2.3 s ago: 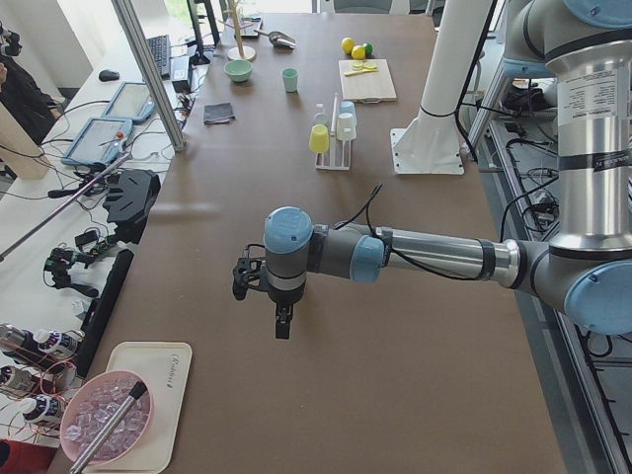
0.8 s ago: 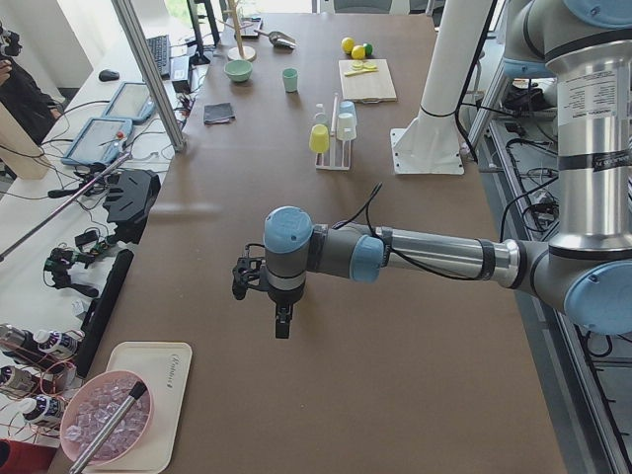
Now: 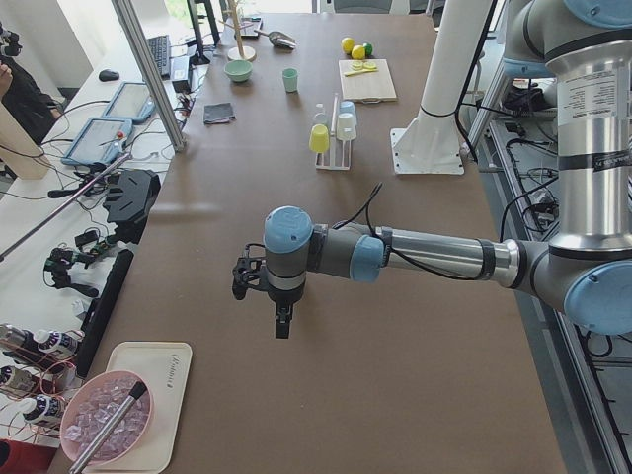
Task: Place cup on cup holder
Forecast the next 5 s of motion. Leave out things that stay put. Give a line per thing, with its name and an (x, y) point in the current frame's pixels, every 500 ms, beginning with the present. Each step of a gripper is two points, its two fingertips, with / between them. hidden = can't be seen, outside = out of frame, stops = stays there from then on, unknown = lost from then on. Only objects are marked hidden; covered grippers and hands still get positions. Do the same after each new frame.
robot's left gripper: (283, 334)/(286, 299) (283, 333)/(286, 299) (283, 334)/(287, 299) (283, 334)/(286, 299) (281, 331)/(285, 297) (261, 297)/(267, 266) (240, 267)/(253, 241) (231, 260)/(245, 234) (229, 255)/(245, 231) (246, 254)/(260, 231) (273, 257)/(287, 235)
robot's right gripper: (329, 4)/outside (329, 5)/outside (324, 4)/outside (322, 7)/outside (322, 14)/(318, 5) (315, 33)/(308, 24) (305, 54)/(296, 45) (289, 65)/(279, 55) (281, 73)/(267, 65) (289, 84)/(273, 78) (295, 91)/(278, 87)

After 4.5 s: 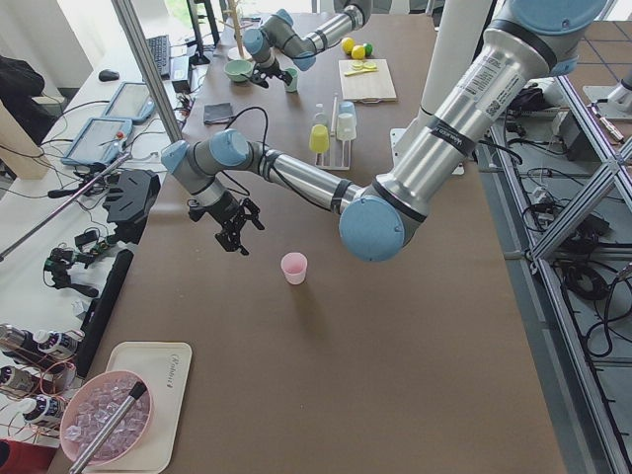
robot's left gripper: (249, 254)/(263, 231) (274, 257)/(287, 235) (280, 268)/(294, 246) (279, 275)/(293, 252) (277, 274)/(291, 252) (279, 277)/(291, 255) (282, 280)/(294, 258) (286, 284)/(298, 261) (289, 287)/(301, 265) stops
robot's right gripper: (289, 85)/(273, 79) (296, 91)/(279, 87) (296, 89)/(278, 87) (300, 87)/(282, 85) (302, 86)/(285, 85) (303, 84)/(285, 84) (303, 84)/(285, 84) (302, 79)/(284, 79) stops

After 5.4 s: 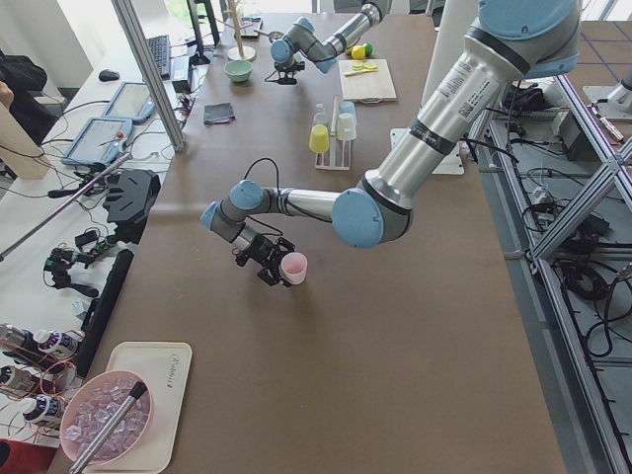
pink cup: (294, 268) (294, 263) (291, 246) (286, 223) (281, 199) (279, 170) (277, 141) hidden hidden hidden (341, 102)
green cup: hidden hidden hidden hidden hidden hidden (292, 41) (294, 45) (298, 51) (303, 56) (308, 63)
robot's left gripper: (291, 285)/(301, 264) (294, 278)/(302, 262) (290, 259)/(299, 242) (279, 233)/(290, 217) (269, 214)/(283, 201) (246, 171)/(263, 161) (251, 134)/(267, 123) (273, 130)/(289, 117) (293, 116)/(310, 105) (318, 107)/(334, 96) (333, 106)/(348, 98)
robot's right gripper: (299, 69)/(287, 69) (298, 56)/(286, 56) (299, 40)/(287, 39) (304, 36)/(291, 36) (304, 30)/(291, 32) (301, 37)/(289, 40) (301, 45)/(287, 46) (298, 49)/(285, 49) (303, 46)/(288, 48) (305, 39)/(289, 38) (315, 60)/(298, 59)

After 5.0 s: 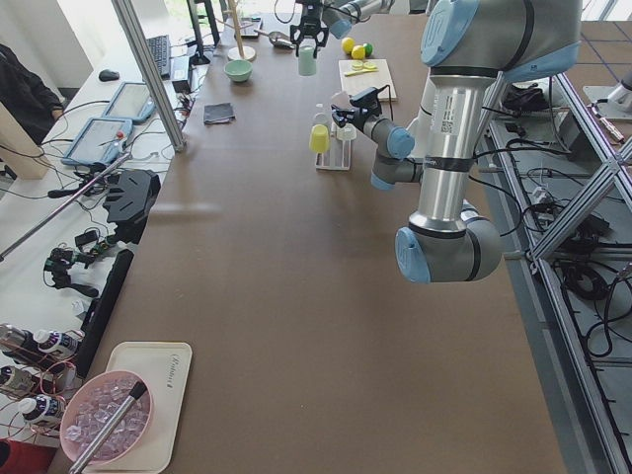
pink cup: (341, 102) (340, 102) (340, 104) (340, 106) (341, 109) (342, 112) (344, 116) (346, 120) (346, 131) (347, 139) (347, 139)
green cup: (307, 61) (312, 76) (315, 85) (317, 90) (318, 95) (319, 100) (318, 106) stops
robot's left gripper: (332, 106)/(347, 98) (332, 105)/(347, 97) (329, 109)/(343, 101) (328, 112)/(342, 104) (330, 115)/(344, 107) (333, 117)/(347, 109) (334, 118)/(348, 110) (336, 119)/(349, 111) (336, 121)/(354, 110) (336, 120)/(355, 109) (318, 114)/(336, 104)
robot's right gripper: (313, 58)/(297, 56) (321, 76)/(305, 75) (323, 87)/(307, 85) (326, 94)/(310, 93) (326, 95)/(310, 93) (326, 96)/(310, 94) (328, 96)/(309, 94) (331, 95)/(308, 92) (331, 94)/(308, 92) (334, 91)/(311, 88) (334, 79)/(312, 76)

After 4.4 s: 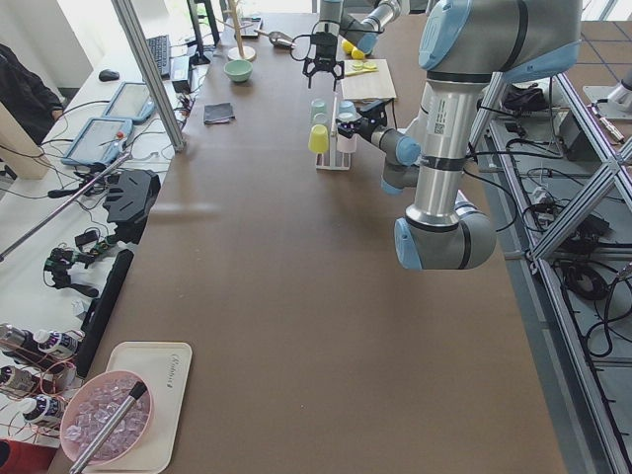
robot's left gripper: (336, 120)/(355, 110) (323, 116)/(342, 106) (288, 111)/(308, 104) (259, 129)/(280, 124) (265, 161)/(286, 153) (274, 197)/(291, 183) (281, 261)/(292, 240) (286, 316)/(292, 289) (299, 357)/(301, 323) (308, 364)/(307, 328) (308, 369)/(305, 332)
robot's right gripper: (333, 92)/(310, 90) (337, 82)/(314, 79) (317, 65)/(299, 59) (309, 43)/(297, 34) (307, 23)/(304, 14) (314, 15)/(315, 8) stops

